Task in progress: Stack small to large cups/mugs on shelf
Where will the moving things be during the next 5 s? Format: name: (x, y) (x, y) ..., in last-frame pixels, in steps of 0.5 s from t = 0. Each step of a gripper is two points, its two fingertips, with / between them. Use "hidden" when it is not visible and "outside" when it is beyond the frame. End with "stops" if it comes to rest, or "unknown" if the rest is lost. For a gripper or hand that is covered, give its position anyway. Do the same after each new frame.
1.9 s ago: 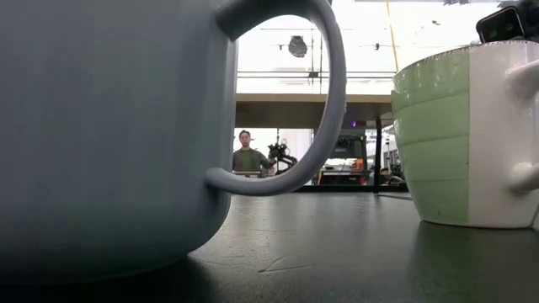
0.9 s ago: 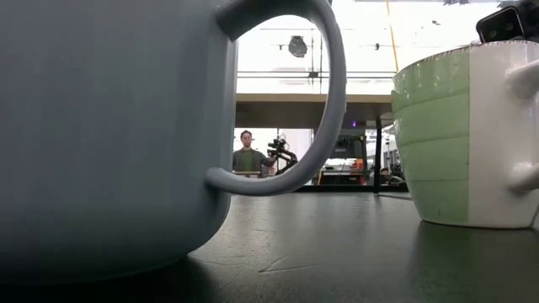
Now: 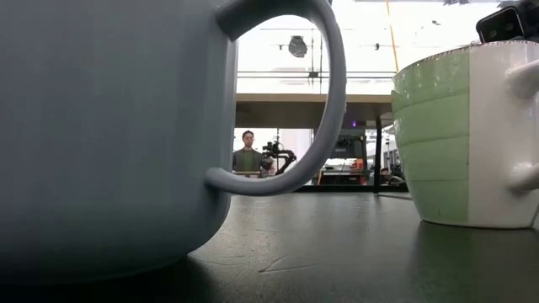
gray-blue ribbed mug: (118, 130) (118, 130) (118, 130) (118, 130) (118, 130) (118, 130) (121, 132) (124, 133) (125, 133) (125, 133) (114, 114)

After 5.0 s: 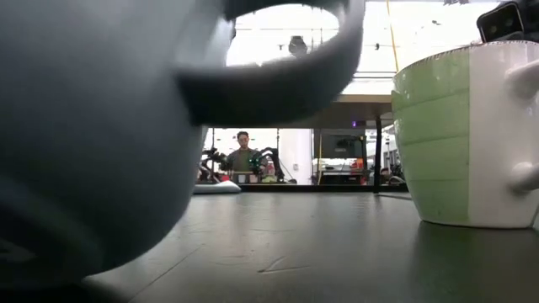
gray-blue ribbed mug: (114, 114) (185, 125) (337, 123) (413, 143) (413, 143) (413, 143) (413, 143) (413, 143) (413, 143) (409, 144) (400, 140)

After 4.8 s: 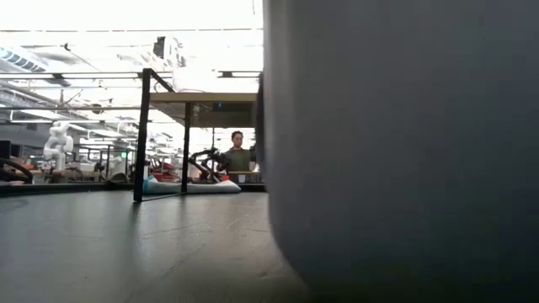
gray-blue ribbed mug: (404, 145) (393, 132) (381, 119) (350, 73) (295, 67) (253, 84) (267, 62) (285, 34) (284, 37) (276, 46) (278, 24)
left gripper: outside outside (310, 13)/(318, 17) outside outside (210, 9)/(220, 12) (208, 10)/(218, 13) outside outside (292, 13)/(288, 17) outside

